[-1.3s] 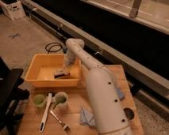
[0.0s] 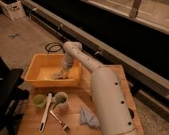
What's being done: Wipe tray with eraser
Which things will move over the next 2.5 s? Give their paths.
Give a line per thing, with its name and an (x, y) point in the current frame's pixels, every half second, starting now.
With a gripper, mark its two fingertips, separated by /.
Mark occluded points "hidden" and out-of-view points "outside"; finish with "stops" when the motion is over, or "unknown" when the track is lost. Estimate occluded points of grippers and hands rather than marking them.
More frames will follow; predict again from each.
grey and black eraser: (59, 76) (58, 75) (56, 75) (57, 77) (61, 75) (58, 75)
robot's right gripper: (63, 76)/(63, 76) (66, 73)/(66, 72) (58, 74)/(58, 73) (61, 78)/(61, 77) (66, 73)/(65, 73) (57, 73)/(56, 73)

